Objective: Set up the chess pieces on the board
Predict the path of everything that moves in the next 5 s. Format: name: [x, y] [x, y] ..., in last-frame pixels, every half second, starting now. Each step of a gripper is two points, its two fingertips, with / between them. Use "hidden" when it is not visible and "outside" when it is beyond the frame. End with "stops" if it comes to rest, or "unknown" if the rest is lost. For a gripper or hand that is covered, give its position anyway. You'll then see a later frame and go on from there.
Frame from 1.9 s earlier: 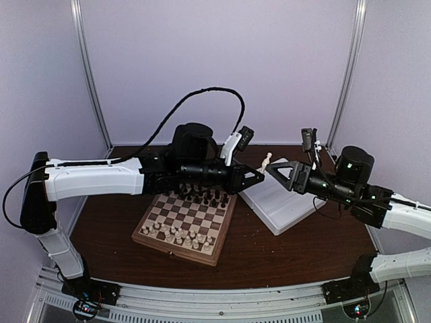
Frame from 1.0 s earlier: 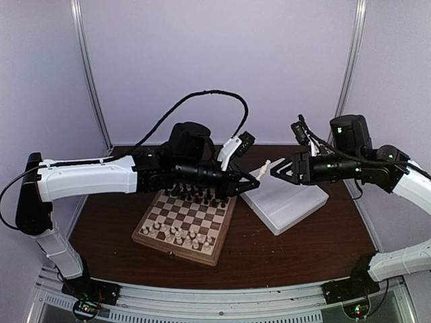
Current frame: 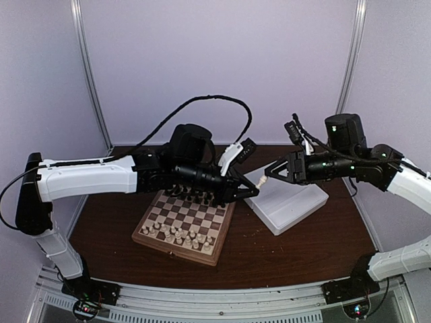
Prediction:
white chess pawn: [267, 174] [266, 176] [263, 165] [263, 158] [264, 158] [265, 159] [268, 162] [275, 169] [274, 181] [261, 196] [256, 197]
white chess bishop: [260, 184] [259, 186] [258, 175] [258, 169] [259, 169] [260, 170] [265, 176] [272, 183] [274, 195] [263, 208] [259, 209]
left gripper: [259, 192]/[258, 189] [259, 193]/[258, 190] [259, 184]/[257, 180] [260, 178]/[259, 175] [262, 178]/[260, 175] [263, 181]/[260, 176] [262, 190]/[254, 180] [253, 193]/[241, 181] [238, 186]/[228, 178] [244, 175]/[234, 168] [246, 182]/[240, 176]
right gripper: [264, 172]/[271, 168] [259, 176]/[266, 172] [261, 172]/[267, 168] [261, 168]/[266, 165] [259, 168]/[263, 165] [256, 170]/[261, 168] [260, 174]/[264, 172] [267, 180]/[271, 178] [268, 193]/[272, 191] [257, 207]/[262, 205] [254, 208]/[258, 206]

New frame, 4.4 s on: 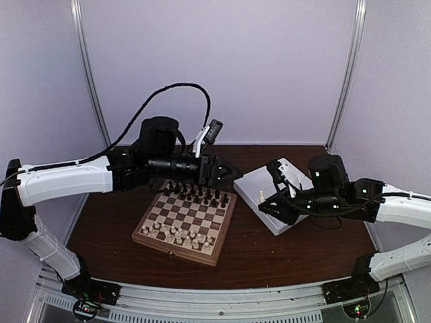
white chess pawn: [261, 196] [257, 197] [252, 198] [240, 197] [190, 188] [161, 193] [146, 210] [147, 219] [148, 221] stops
white chess bishop: [264, 208] [260, 209] [255, 210] [252, 211] stops
left gripper: [243, 174]/[234, 167] [246, 181]/[239, 175] [249, 187]/[244, 184] [242, 191]/[240, 189] [193, 184]/[192, 181] [163, 190]/[163, 187] [147, 208]/[147, 204] [147, 216]/[148, 212] [149, 217]/[149, 214] [149, 218]/[150, 215] [149, 209]/[151, 204]
right gripper: [258, 207]/[263, 205] [254, 208]/[259, 206] [250, 209]/[255, 206] [247, 210]/[252, 207] [247, 210]/[252, 207] [247, 209]/[252, 207] stops

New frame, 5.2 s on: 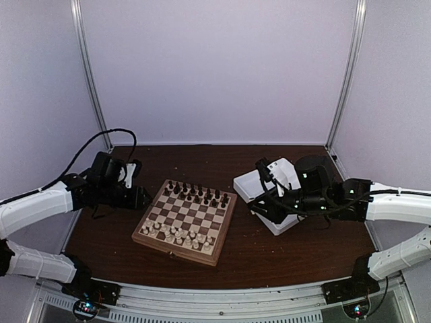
white chess bishop: [252, 209] [246, 184] [241, 159] [238, 135] [233, 126] [228, 126] [224, 128] [224, 126] [208, 134] [178, 168] [157, 203]
left gripper: [150, 203]/[151, 197] [176, 189]/[171, 182] [202, 174]/[192, 164] [220, 151]/[210, 138] [228, 145]/[220, 130] [229, 141]/[221, 126] [228, 138]/[221, 125] [226, 132]/[221, 124] [208, 139]/[205, 133] [177, 173]/[175, 168] [156, 204]/[156, 200]
right gripper: [247, 206]/[252, 204] [243, 181]/[248, 178] [240, 155]/[244, 152] [237, 130]/[240, 128] [231, 122]/[235, 119] [227, 121]/[231, 119] [223, 123]/[227, 121] [223, 122]/[227, 119] [244, 127]/[249, 124] [276, 148]/[281, 147] [292, 178]/[294, 170]

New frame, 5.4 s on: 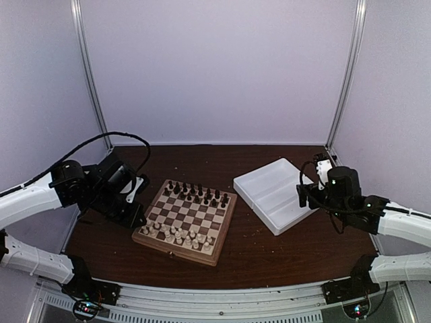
white chess bishop: [143, 228] [148, 234] [153, 238] [158, 237] [161, 235] stops
left gripper: [143, 225]/[146, 221] [146, 233]/[149, 229] [150, 239]/[154, 235] [155, 238]/[159, 235] [157, 236]/[162, 233] [158, 236]/[163, 233] [158, 235]/[163, 232] [158, 234]/[163, 231] [158, 233]/[163, 231] [158, 234]/[163, 231] [155, 230]/[162, 227]

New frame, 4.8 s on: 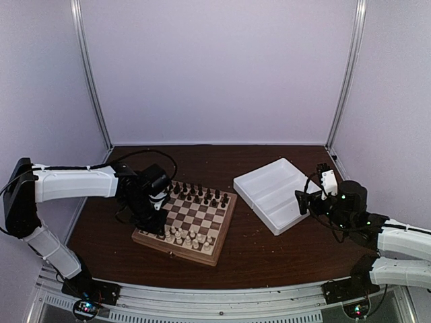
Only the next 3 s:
left gripper: [158, 235]/[164, 233] [151, 219]/[158, 217] [143, 205]/[149, 201] [127, 198]/[130, 187] [112, 193]/[112, 177] [119, 203]/[120, 189] [125, 211]/[127, 198]
right gripper: [301, 213]/[296, 191] [301, 213]/[295, 191] [303, 211]/[298, 190] [314, 199]/[311, 182] [320, 196]/[320, 182] stops

